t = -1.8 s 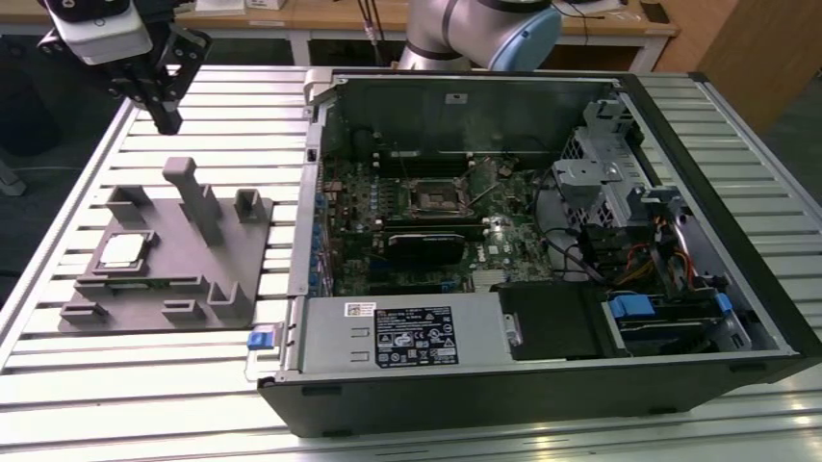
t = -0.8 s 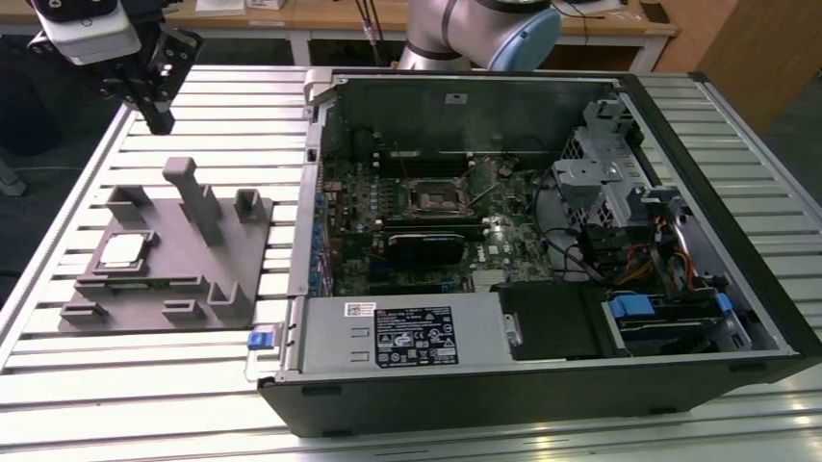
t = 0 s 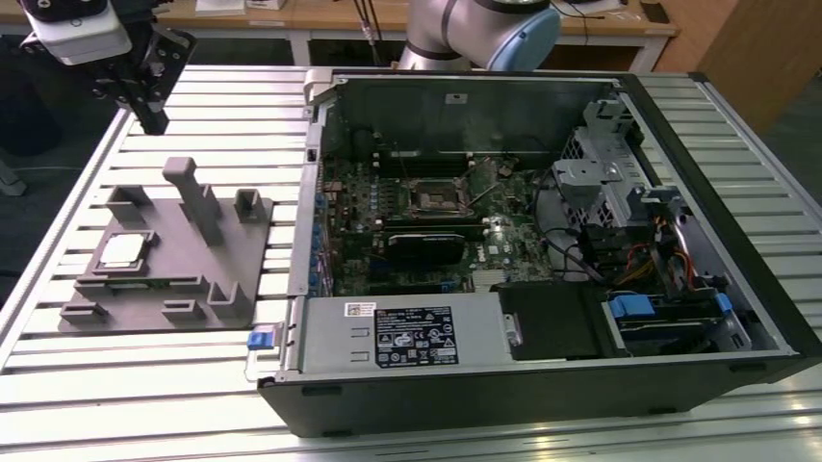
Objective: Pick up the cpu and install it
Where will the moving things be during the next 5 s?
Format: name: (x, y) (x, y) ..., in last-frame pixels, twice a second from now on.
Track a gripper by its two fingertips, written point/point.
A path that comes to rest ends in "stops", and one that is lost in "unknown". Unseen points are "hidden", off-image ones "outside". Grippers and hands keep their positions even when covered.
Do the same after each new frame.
gripper: (168, 143)/(168, 143) (163, 143)/(162, 143) (153, 143)/(152, 143) (143, 143)/(142, 143) (133, 143)/(132, 143) (122, 143)/(121, 143) (111, 144)/(110, 144) (99, 144)/(98, 144) (89, 144)/(88, 144) (79, 144)/(79, 144) (71, 145)/(70, 145)

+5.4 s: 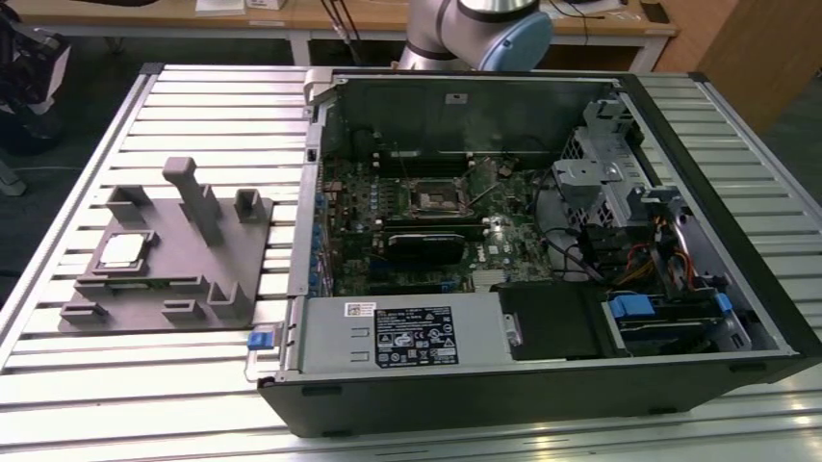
gripper: (64, 145)/(63, 145) (55, 145)/(55, 145) (52, 146)/(51, 146) (51, 148)/(51, 148) (53, 150)/(52, 150) (56, 155)/(55, 155) (58, 158)/(58, 158) (62, 163)/(61, 163) (65, 167)/(64, 167) (67, 170)/(66, 170) (70, 174)/(69, 174)

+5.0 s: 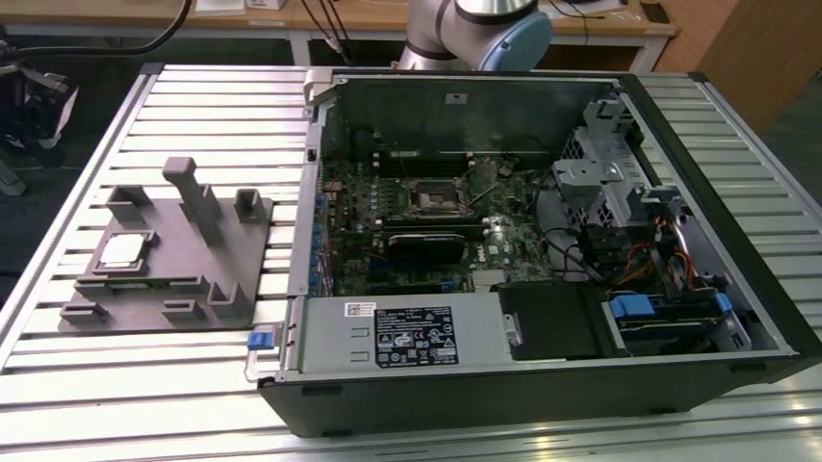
gripper: (70, 174)/(69, 174) (72, 177)/(72, 177) (74, 180)/(74, 180) (75, 182)/(75, 182) (78, 187)/(78, 187) (84, 193)/(77, 193) (94, 199)/(66, 198) (102, 204)/(58, 202) (109, 207)/(51, 204) (111, 211)/(53, 208) (111, 213)/(54, 210)

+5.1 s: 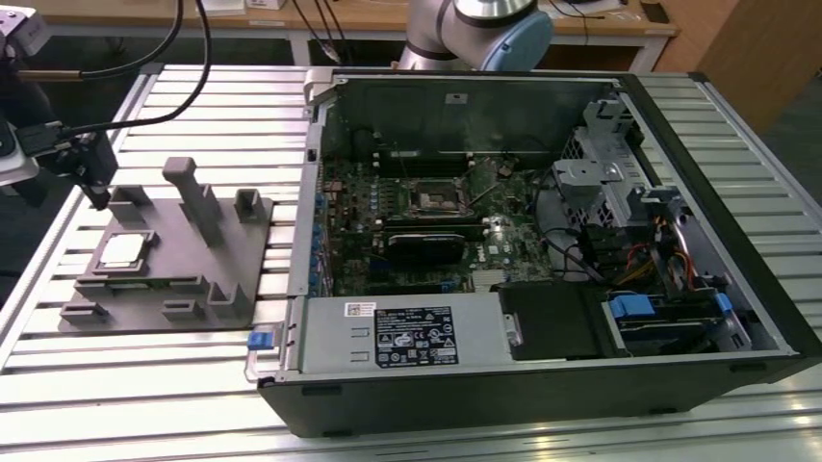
gripper: (112, 213)/(54, 210) (113, 215)/(57, 212) (116, 219)/(60, 216) (120, 223)/(64, 221) (124, 223)/(69, 223) (128, 226)/(72, 228) (131, 230)/(76, 233) (135, 234)/(81, 237) (138, 238)/(84, 241) (140, 241)/(87, 244) (142, 244)/(90, 247)

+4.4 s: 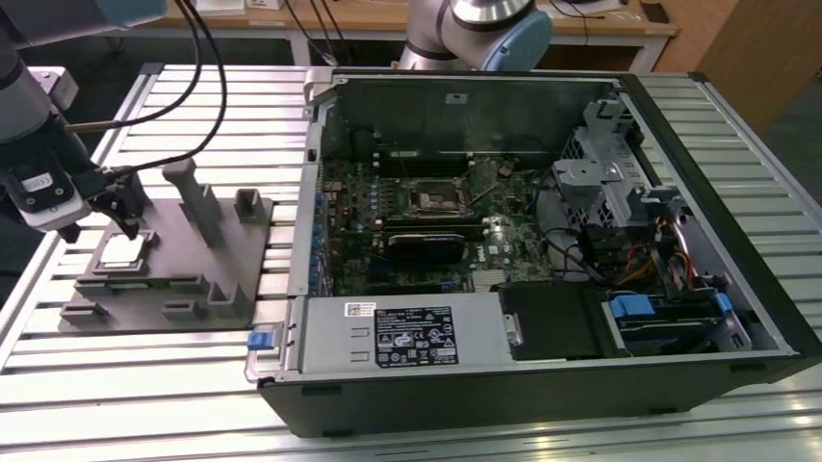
gripper: (140, 241)/(87, 244) (141, 243)/(89, 246) (144, 246)/(92, 249) (146, 247)/(95, 250) (148, 249)/(98, 251) (151, 252)/(101, 254) (152, 253)/(103, 255) stops

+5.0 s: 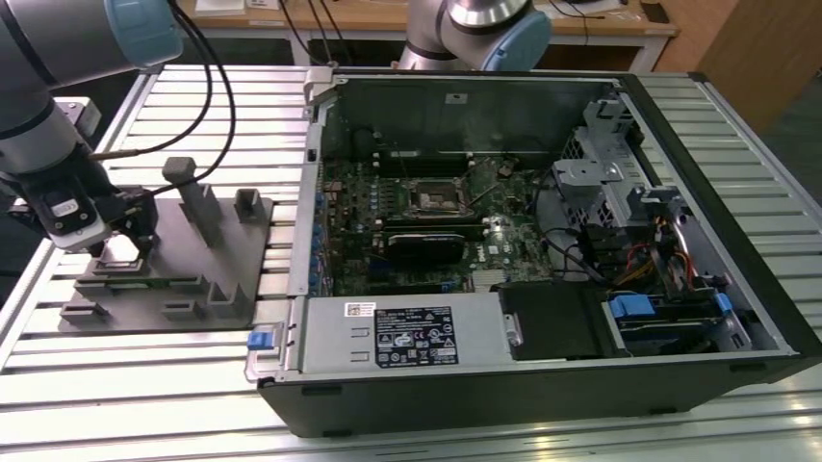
silver square CPU: (123, 249) (123, 249) (122, 248) (120, 246) (118, 243) (115, 241) (113, 239) (112, 237) (110, 235) stops
gripper: (151, 255)/(109, 257) (151, 255)/(109, 257) (151, 254)/(109, 257) (150, 254)/(108, 257) (148, 255)/(112, 257) (147, 254)/(111, 256) (143, 249)/(107, 251) (141, 246)/(105, 248) stops

